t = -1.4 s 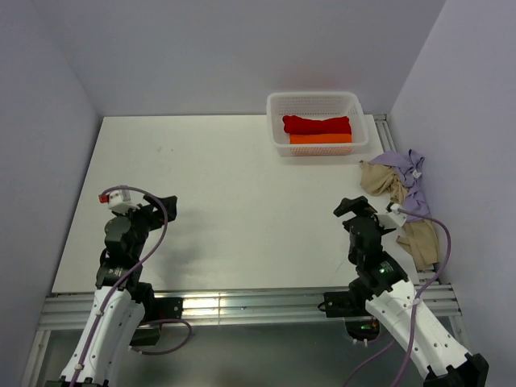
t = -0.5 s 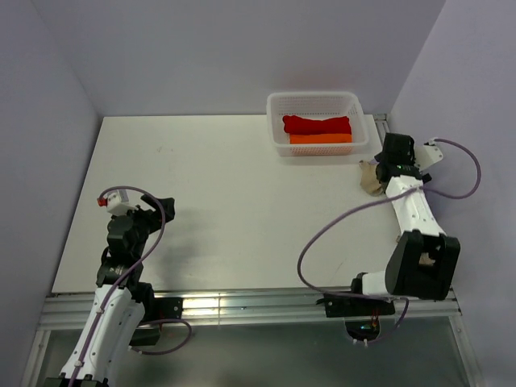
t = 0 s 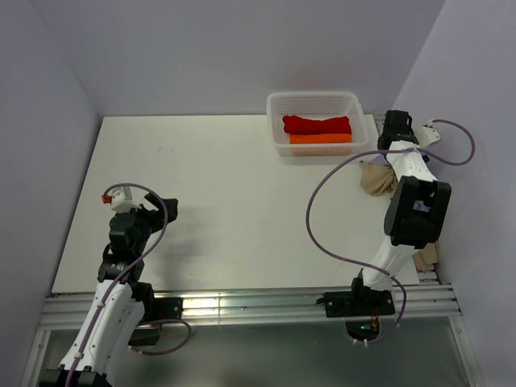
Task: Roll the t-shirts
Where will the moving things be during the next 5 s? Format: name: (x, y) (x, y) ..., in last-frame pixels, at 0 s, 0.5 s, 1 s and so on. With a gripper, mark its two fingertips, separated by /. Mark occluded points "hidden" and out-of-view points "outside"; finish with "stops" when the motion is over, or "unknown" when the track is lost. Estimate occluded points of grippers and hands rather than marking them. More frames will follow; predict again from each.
purple t-shirt: (407, 177) (406, 169) (404, 161) (398, 154) (339, 169) (281, 163) (241, 195) (232, 204) stops
tan t-shirt: (401, 210) (396, 206) (391, 202) (378, 203) (360, 218) (344, 223) (340, 221) (342, 219) (347, 215) (383, 213) (389, 214)
robot's right gripper: (392, 150)/(404, 171) (396, 160)/(405, 176) (405, 149)/(405, 149) (416, 56)/(416, 56) (352, 64)/(352, 64) (243, 33)/(243, 33) (228, 93)/(240, 96) (301, 195)/(314, 200) (312, 221)/(322, 227) (364, 205)/(369, 215) (305, 178)/(317, 183)

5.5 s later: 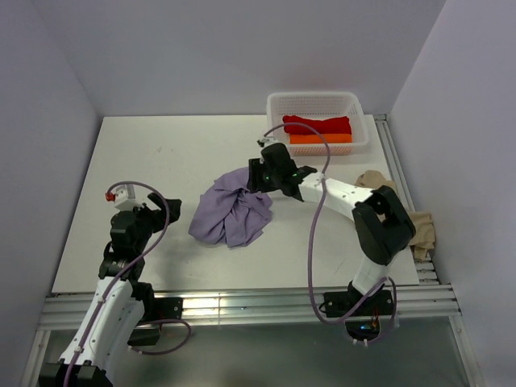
purple t-shirt: (234, 205) (234, 205) (234, 205) (234, 205) (233, 204) (255, 196) (280, 198) (284, 198) (285, 197) (249, 174) (236, 194)
robot's left gripper: (159, 210)/(179, 200) (160, 210)/(179, 201) (160, 211)/(179, 201) (160, 210)/(180, 201) (161, 211)/(180, 201) (171, 199)/(188, 196) (193, 201)/(211, 198) (208, 201)/(226, 194) (226, 198)/(226, 198) (191, 148)/(191, 148) (148, 157)/(148, 157)
robot's right gripper: (248, 186)/(259, 185) (219, 183)/(230, 178) (211, 187)/(221, 183) (219, 187)/(220, 187) (222, 163)/(222, 163) (286, 140)/(286, 140) (339, 139)/(339, 139) (336, 140)/(336, 140) (333, 140)/(333, 140) (318, 132)/(318, 132) (321, 142)/(321, 142)

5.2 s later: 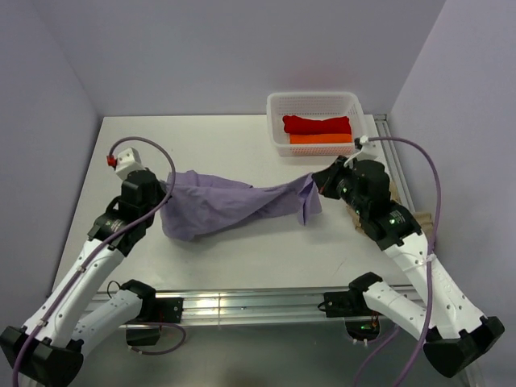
purple t-shirt: (231, 203) (228, 207) (219, 209) (213, 212) (209, 212) (209, 212) (209, 212) (207, 211) stops
robot's left gripper: (162, 185)/(162, 185) (161, 187)/(161, 187) (144, 179)/(144, 179) (137, 178)/(137, 178) (135, 176)/(135, 176) (135, 172)/(135, 172) stops
robot's right gripper: (314, 174)/(314, 174) (303, 198)/(303, 198) (264, 214)/(266, 214) (268, 219)/(277, 219) (274, 250)/(279, 250) (264, 251)/(269, 250) (264, 252)/(270, 251) (267, 250)/(273, 249) (269, 253)/(273, 252) (263, 249)/(267, 248) (259, 248)/(263, 247)

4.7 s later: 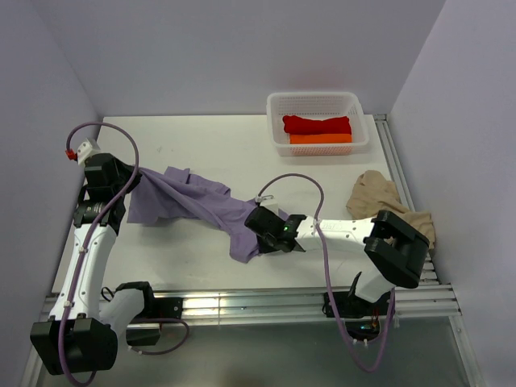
purple t-shirt: (205, 210) (205, 210) (209, 212) (209, 212) (209, 212) (211, 211) (217, 206) (236, 206) (234, 207) (234, 207) (232, 198)
robot's left gripper: (135, 168)/(135, 168) (135, 168)/(135, 168) (139, 167)/(139, 167) (139, 166)/(139, 166) (138, 165)/(138, 165) (139, 168)/(139, 168) (135, 191)/(150, 176) (146, 208)/(161, 193) (159, 190)/(173, 177) (178, 187)/(181, 184) (175, 156)/(175, 156)
robot's right gripper: (260, 246)/(265, 246) (260, 248)/(264, 247) (287, 262)/(293, 261) (282, 263)/(294, 262) (274, 269)/(285, 268) (287, 255)/(287, 255) (331, 201)/(331, 201) (350, 183)/(350, 183) (339, 188)/(339, 188) (334, 189)/(334, 189) (327, 176)/(327, 176)

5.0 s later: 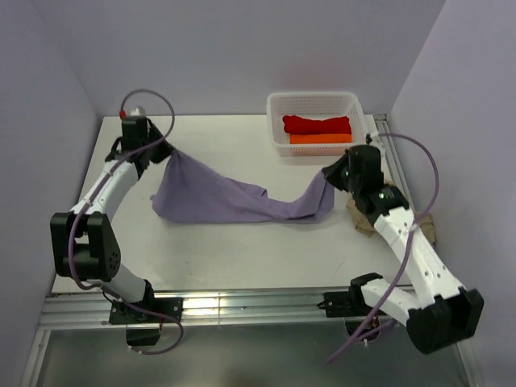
purple t-shirt: (232, 197) (230, 156) (235, 196) (234, 198) (234, 198) (234, 196) (233, 202) (233, 205) (233, 205) (236, 199) (236, 191)
robot's left gripper: (174, 148)/(174, 148) (134, 152)/(135, 151) (142, 204)/(161, 186) (160, 203)/(176, 190) (169, 209)/(180, 200) (174, 191)/(174, 191) (177, 216)/(192, 207) (173, 220)/(194, 206) (177, 231)/(196, 218) (188, 211)/(189, 210) (183, 168)/(183, 168)
robot's right gripper: (325, 170)/(325, 170) (345, 155)/(345, 155) (350, 191)/(350, 191) (342, 199)/(342, 199) (340, 197)/(340, 197) (339, 194)/(339, 194) (346, 188)/(346, 188) (345, 191)/(345, 191) (342, 192)/(342, 192) (339, 188)/(339, 188) (336, 190)/(336, 190)

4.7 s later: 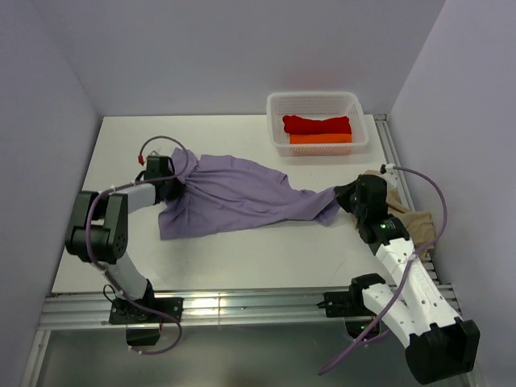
purple t-shirt: (238, 195) (234, 187) (231, 180) (231, 180) (231, 180) (231, 180) (231, 179) (232, 174) (211, 164) (167, 156) (207, 169)
robot's left gripper: (185, 190)/(185, 190) (174, 180)/(183, 173) (156, 192)/(173, 175) (157, 206)/(166, 194) (159, 218)/(168, 208) (166, 219)/(169, 215) (162, 214)/(162, 214) (149, 194)/(149, 194) (98, 143)/(98, 143) (37, 109)/(37, 109) (1, 112)/(1, 112)
robot's right gripper: (337, 189)/(337, 189) (338, 185)/(338, 185) (337, 183)/(337, 183) (336, 181)/(336, 181) (337, 182)/(337, 182) (336, 181)/(336, 181) (335, 182)/(335, 182) (334, 180)/(334, 180) (318, 145)/(318, 145) (304, 109)/(304, 109) (366, 72)/(366, 72)

